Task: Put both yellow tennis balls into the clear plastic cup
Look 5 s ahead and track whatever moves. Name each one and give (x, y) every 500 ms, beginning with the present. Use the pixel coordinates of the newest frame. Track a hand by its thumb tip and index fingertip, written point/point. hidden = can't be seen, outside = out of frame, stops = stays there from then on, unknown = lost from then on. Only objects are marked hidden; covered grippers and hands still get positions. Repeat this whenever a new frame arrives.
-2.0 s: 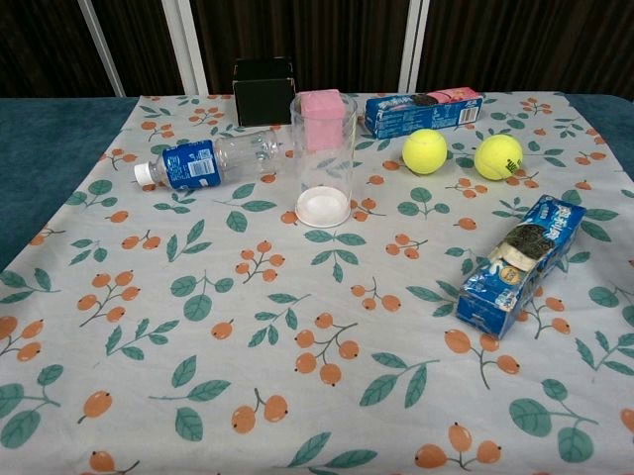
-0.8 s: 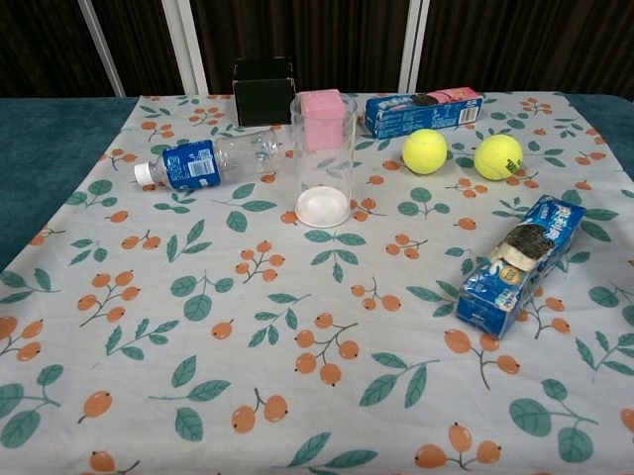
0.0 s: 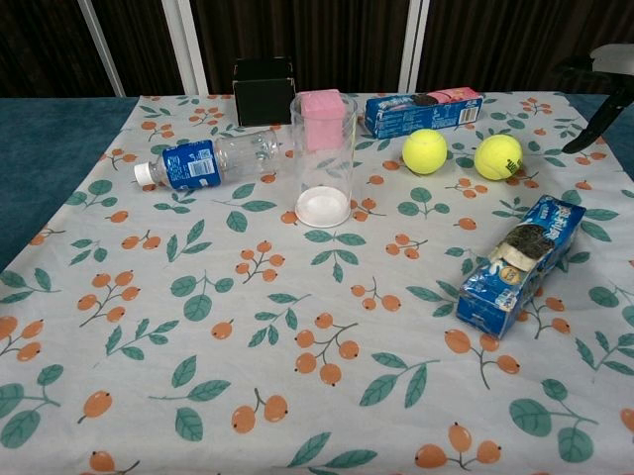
yellow tennis ball with black logo: (498, 157) (498, 157) (496, 152) (488, 154) (495, 128) (509, 61) (417, 20) (352, 26) (323, 66) (323, 84) (323, 80)
black five-fingered robot hand: (565, 150)/(554, 69) (512, 177)/(501, 120) (504, 165)/(496, 131) (496, 166)/(487, 133) (502, 140)/(495, 104) (518, 74)/(515, 33) (430, 32)/(426, 0) (366, 38)/(361, 0) (338, 82)/(329, 32) (337, 98)/(324, 51) (338, 94)/(326, 47)

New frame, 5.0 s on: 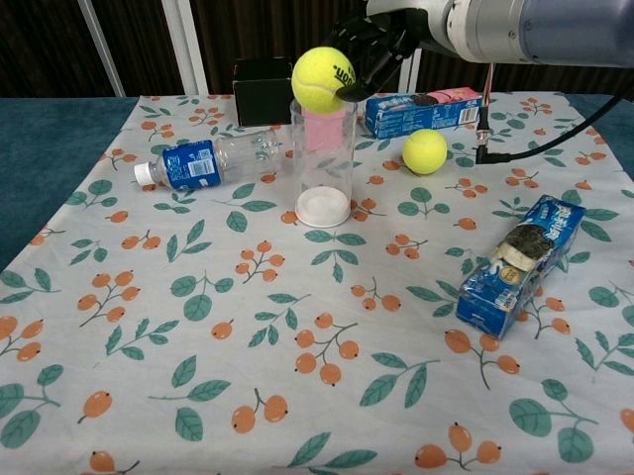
yellow tennis ball with black logo: (323, 80) (321, 187) stops
plain yellow tennis ball: (424, 151) (424, 151) (424, 151) (424, 151) (424, 151) (424, 151) (424, 151) (424, 150) (421, 151) (429, 120) (419, 59)
black five-fingered robot hand: (338, 94)/(326, 47) (341, 114)/(319, 50) (402, 83)/(384, 3) (549, 100)/(533, 13) (509, 139)/(484, 53) (450, 163)/(427, 93) (430, 171)/(414, 124) (434, 162)/(422, 128) (430, 163)/(418, 130) (437, 131)/(427, 96) (430, 70)/(421, 38)

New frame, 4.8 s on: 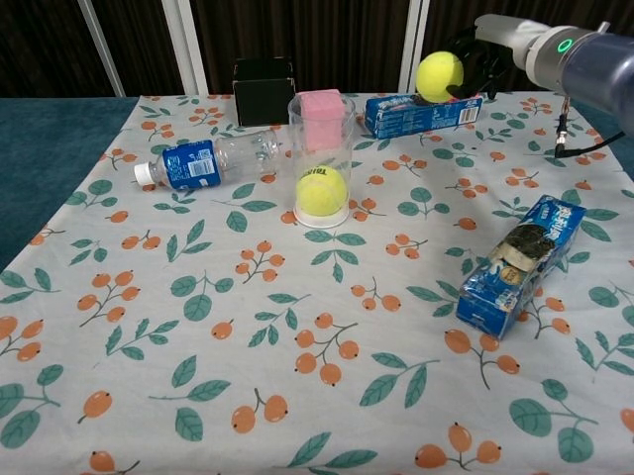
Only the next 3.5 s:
plain yellow tennis ball: (440, 77) (388, 31) (345, 23) (326, 62) (328, 98) (324, 135) (322, 147) (323, 147)
black five-fingered robot hand: (449, 90)/(440, 50) (402, 39)/(393, 19) (360, 32)/(351, 8) (342, 75)/(330, 28) (352, 94)/(331, 45) (364, 92)/(340, 25) outside outside

